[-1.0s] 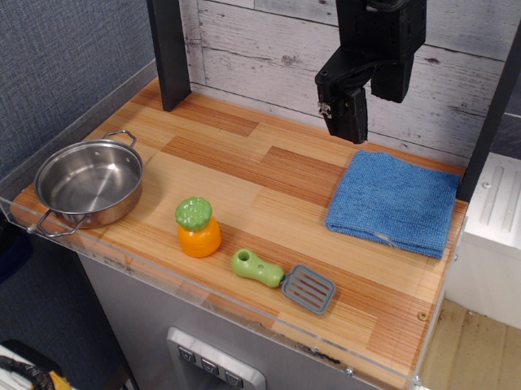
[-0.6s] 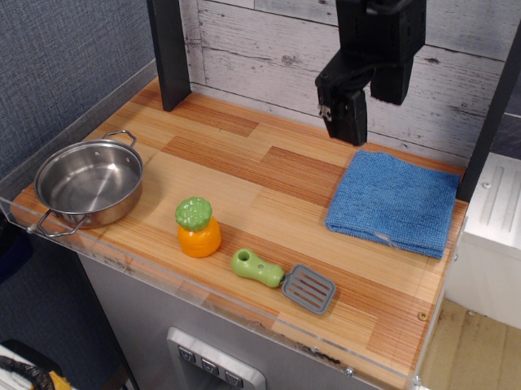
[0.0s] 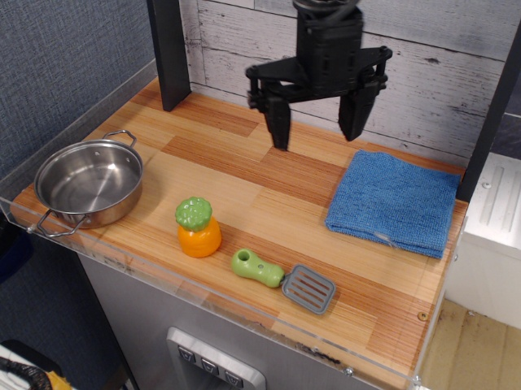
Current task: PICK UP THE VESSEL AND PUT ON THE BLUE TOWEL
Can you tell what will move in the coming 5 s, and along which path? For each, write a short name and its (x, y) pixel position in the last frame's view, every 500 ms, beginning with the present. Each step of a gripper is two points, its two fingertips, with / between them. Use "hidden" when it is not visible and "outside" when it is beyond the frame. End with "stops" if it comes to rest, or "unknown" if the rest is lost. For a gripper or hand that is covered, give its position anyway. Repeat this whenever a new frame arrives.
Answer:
steel pot: (90, 184) (90, 184) (90, 184) (90, 184) (90, 184) (88, 184) (77, 185) (79, 186) (97, 177) (170, 125) (279, 90)
black robot gripper: (282, 149)/(351, 140) (216, 137)/(287, 140) (155, 158)/(221, 166) (119, 172)/(183, 182) (98, 185)/(160, 192) (96, 194)/(149, 196) (116, 196)/(134, 199) (119, 192)/(134, 195) (138, 178)/(150, 181) (211, 133)/(222, 137) (319, 105)/(329, 110)

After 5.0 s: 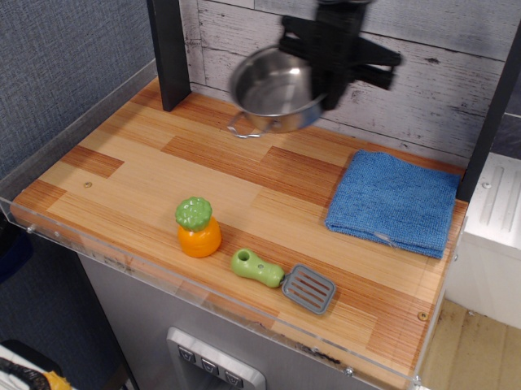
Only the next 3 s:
steel pot: (279, 90) (337, 125) (361, 149) (380, 184) (385, 197) stops
black robot gripper: (319, 105)/(329, 110) (376, 147)/(387, 152) (400, 173)/(410, 179) (415, 213)/(426, 219) (413, 237)/(428, 246) (384, 221)/(432, 251) (383, 205)/(441, 239)

